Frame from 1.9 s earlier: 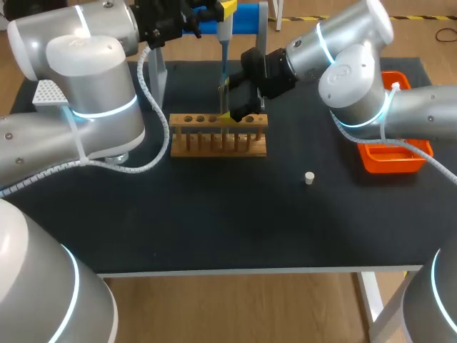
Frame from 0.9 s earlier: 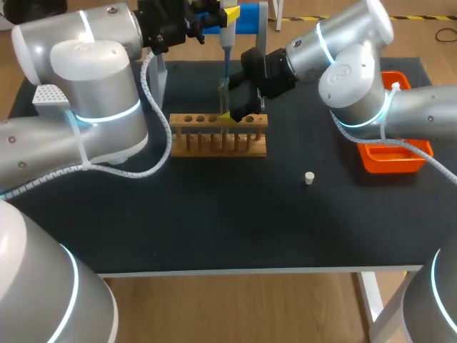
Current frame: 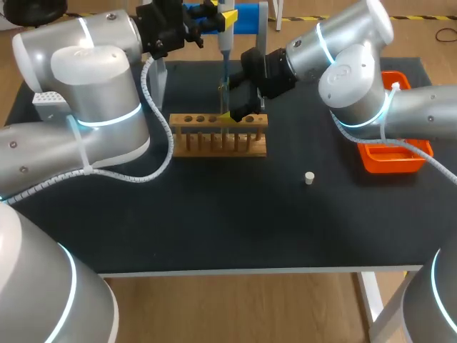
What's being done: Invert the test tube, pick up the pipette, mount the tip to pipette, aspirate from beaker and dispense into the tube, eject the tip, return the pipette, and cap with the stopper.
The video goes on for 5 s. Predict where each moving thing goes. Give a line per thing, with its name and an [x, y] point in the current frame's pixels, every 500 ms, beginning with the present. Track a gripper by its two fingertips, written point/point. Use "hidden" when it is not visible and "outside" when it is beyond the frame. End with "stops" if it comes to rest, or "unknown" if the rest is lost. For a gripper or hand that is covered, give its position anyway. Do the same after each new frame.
robot's right gripper: [219, 119]/[218, 93] [219, 119]/[218, 93] [219, 119]/[218, 93] [219, 119]/[218, 93] [231, 120]/[232, 95] [253, 113]/[256, 87] [262, 76]/[266, 48] [262, 26]/outside outside outside outside

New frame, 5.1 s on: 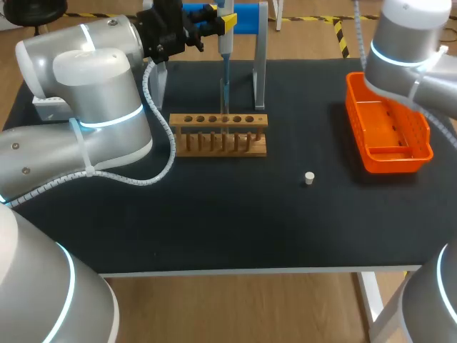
robot's right gripper: outside outside outside outside outside outside [240, 2]/outside [271, 70]/[268, 41] [253, 107]/[250, 81] [236, 113]/[233, 88] [222, 116]/[222, 92]

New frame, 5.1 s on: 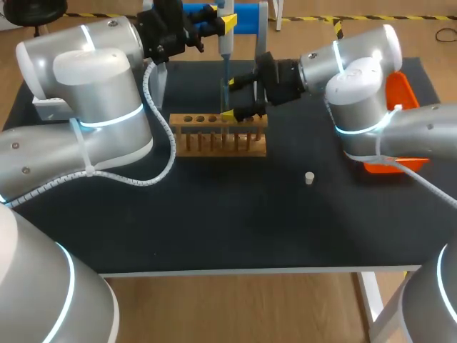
white and blue pipette with tip: [226, 39] [226, 39] [226, 39] [226, 38] [226, 36] [227, 32] [228, 28] [227, 23] [225, 16] [222, 10] [202, 35]
robot's left gripper: [230, 10]/[236, 16] [230, 10]/[236, 16] [230, 10]/[236, 16] [230, 10]/[236, 15] [231, 8]/[237, 14] [232, 3]/[238, 10] outside/[239, 5] outside/[241, 0] outside outside outside/[210, 4]
robot's right gripper: [219, 117]/[220, 92] [213, 120]/[215, 95] stops

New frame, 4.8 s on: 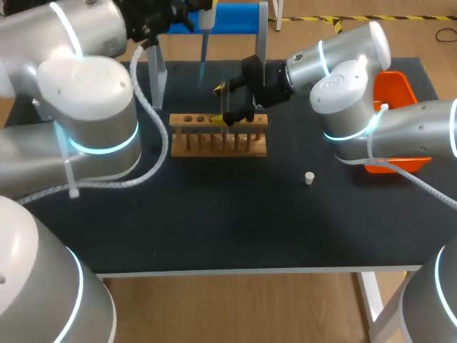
white and blue pipette with tip: [206, 16] [194, 64] [206, 95] [214, 99] [222, 102] [231, 106] stops
robot's left gripper: outside [199, 31]/[207, 38] [213, 69]/[218, 78] [226, 78]/[231, 86] [231, 78]/[235, 86] [238, 81]/[242, 90] stops
robot's right gripper: [211, 121]/[213, 96] [210, 121]/[213, 96] [210, 121]/[213, 96] [211, 121]/[213, 96] [210, 121]/[213, 96] [210, 121]/[213, 96] [211, 121]/[213, 96] [214, 118]/[217, 93] [240, 126]/[242, 99] [270, 133]/[267, 102] [286, 123]/[279, 95]

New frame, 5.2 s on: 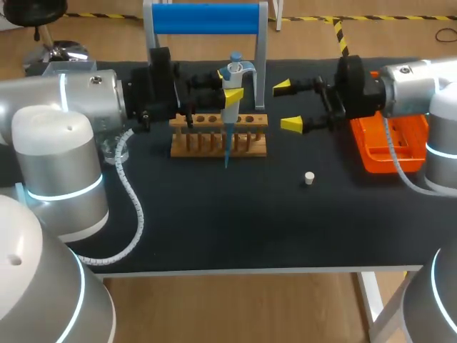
white and blue pipette with tip: [231, 104] [231, 104] [231, 104] [231, 104] [231, 104] [231, 104] [231, 104] [236, 104] [260, 99] [311, 86] [362, 69]
robot's left gripper: [240, 80]/[243, 89] [240, 80]/[243, 89] [240, 80]/[243, 89] [240, 80]/[243, 89] [240, 80]/[243, 89] [239, 80]/[243, 89] [239, 80]/[243, 89] [239, 77]/[243, 91] [236, 68]/[247, 101] stops
robot's right gripper: [278, 122]/[270, 93] [256, 125]/[249, 94] [244, 124]/[239, 92] [233, 120]/[229, 92] [222, 114]/[219, 95] [218, 111]/[216, 96] [216, 111]/[214, 97] [217, 109]/[215, 100] [242, 105]/[240, 97] [297, 91]/[294, 82] [349, 76]/[345, 68]

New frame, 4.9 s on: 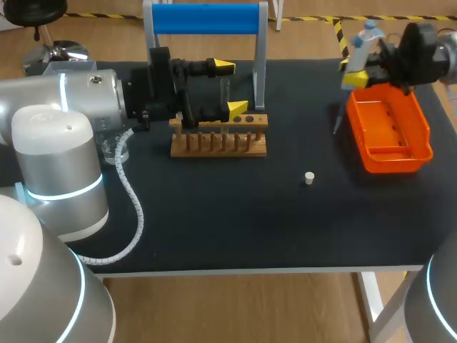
white and blue pipette with tip: [354, 71] [396, 64] [416, 65] [424, 68] stops
robot's left gripper: [236, 68]/[247, 101] [236, 68]/[247, 101] [236, 68]/[247, 101] [236, 68]/[247, 101] [236, 68]/[247, 101] [236, 68]/[247, 101] [236, 68]/[247, 101] [256, 56]/[270, 88] [304, 44]/[322, 74] [352, 35]/[372, 65] [392, 40]/[399, 50]
robot's right gripper: [340, 77]/[336, 69] [382, 71]/[378, 63] [405, 69]/[401, 61] [414, 73]/[410, 65] stops

